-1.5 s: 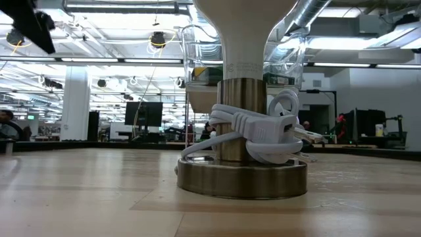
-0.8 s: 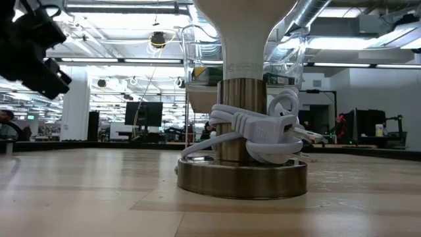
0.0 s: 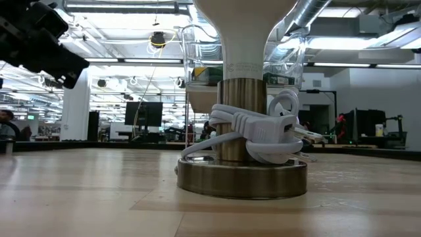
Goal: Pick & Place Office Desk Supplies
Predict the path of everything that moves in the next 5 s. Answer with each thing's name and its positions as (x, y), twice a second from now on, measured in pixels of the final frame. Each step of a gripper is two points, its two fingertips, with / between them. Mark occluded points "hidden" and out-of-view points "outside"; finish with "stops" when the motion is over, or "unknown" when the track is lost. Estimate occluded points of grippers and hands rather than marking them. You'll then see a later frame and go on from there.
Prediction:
clear plastic bin with supplies: (244, 59) (244, 59) (244, 59) (247, 59) (250, 60) (254, 60) (255, 60) (255, 61) (255, 61) (255, 61) (250, 61)
robot's left gripper: (87, 66)/(87, 66) (96, 65)/(96, 65) (92, 55)/(92, 54) (93, 51)/(93, 50) (94, 54)/(94, 53) (94, 54)/(94, 54) (94, 55)/(94, 54) (94, 54)/(94, 54) (95, 54)/(94, 53) stops
robot's right gripper: outside outside outside (238, 31)/(240, 35) (226, 47)/(228, 51) (244, 51)/(246, 53) (247, 53)/(249, 54) outside (338, 46)/(340, 46) (323, 53)/(325, 54) (302, 59)/(303, 60)

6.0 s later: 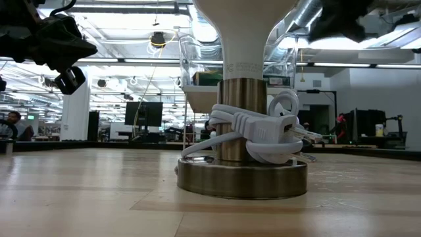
robot's right gripper: (308, 45)/(309, 46) (312, 9)/(311, 12) (329, 7)/(327, 9) (344, 40)/(342, 41) (337, 70)/(336, 71) stops

